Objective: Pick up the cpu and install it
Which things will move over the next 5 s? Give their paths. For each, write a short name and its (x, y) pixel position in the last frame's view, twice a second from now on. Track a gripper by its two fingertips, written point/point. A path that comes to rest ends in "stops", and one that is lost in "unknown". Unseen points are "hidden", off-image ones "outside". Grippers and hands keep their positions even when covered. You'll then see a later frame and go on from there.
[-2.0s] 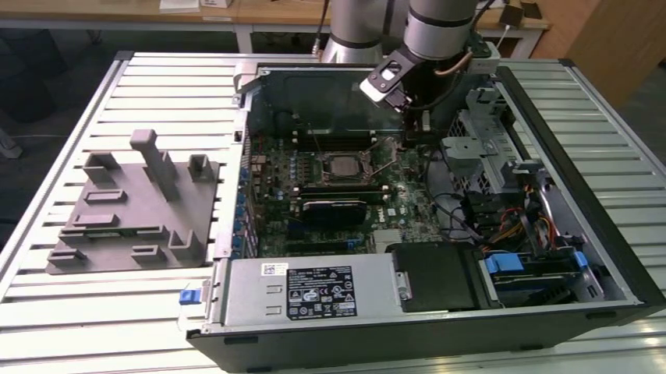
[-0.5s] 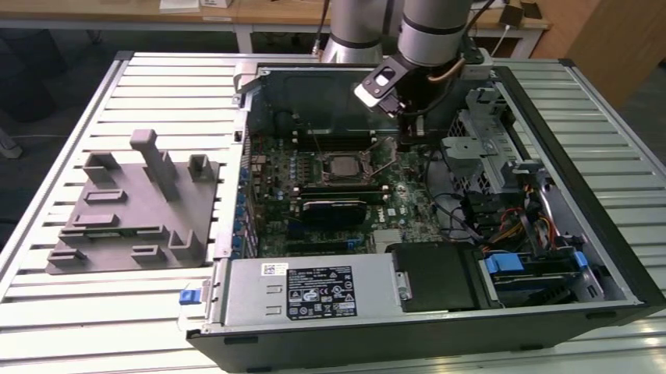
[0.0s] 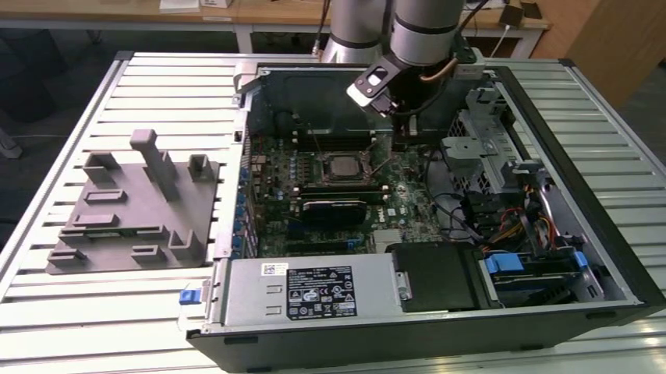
metal CPU socket retention bracket: (378, 158) (375, 156) (373, 156) (371, 156) (369, 155) (368, 155) (363, 157) (357, 160) (350, 163) (344, 166) (344, 167)
gripper: (396, 153)/(396, 152) (390, 153)/(390, 152) (387, 152)/(387, 152) (383, 152)/(383, 152) (380, 152)/(380, 151) (377, 152)/(377, 151) stops

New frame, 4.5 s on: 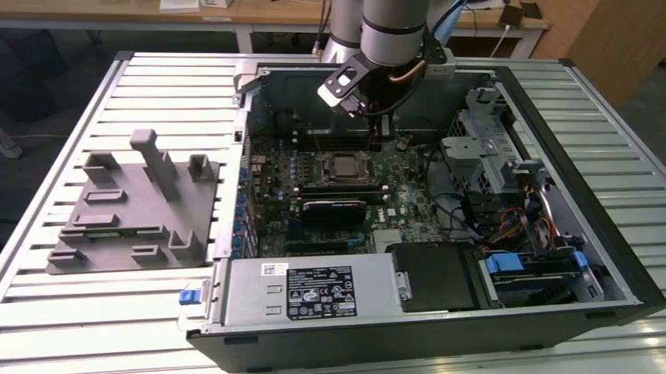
gripper: (374, 153)/(374, 153) (374, 153)/(374, 153) (371, 153)/(371, 153) (365, 154)/(365, 154) (360, 155)/(360, 155) (356, 156)/(356, 156) (352, 157)/(352, 156) stops

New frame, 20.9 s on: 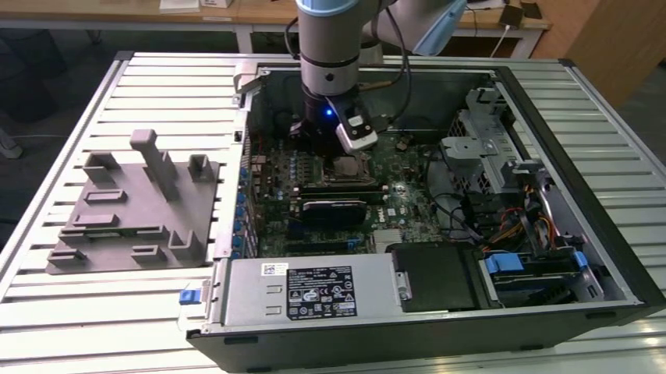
gripper: (330, 172)/(330, 172) (330, 170)/(330, 170) (330, 167)/(330, 167) (330, 165)/(330, 165) (330, 165)/(330, 165) (334, 165)/(334, 165) (342, 165)/(342, 165) (346, 165)/(345, 165) (346, 162)/(346, 162) (347, 158)/(346, 158) (347, 154)/(347, 154)

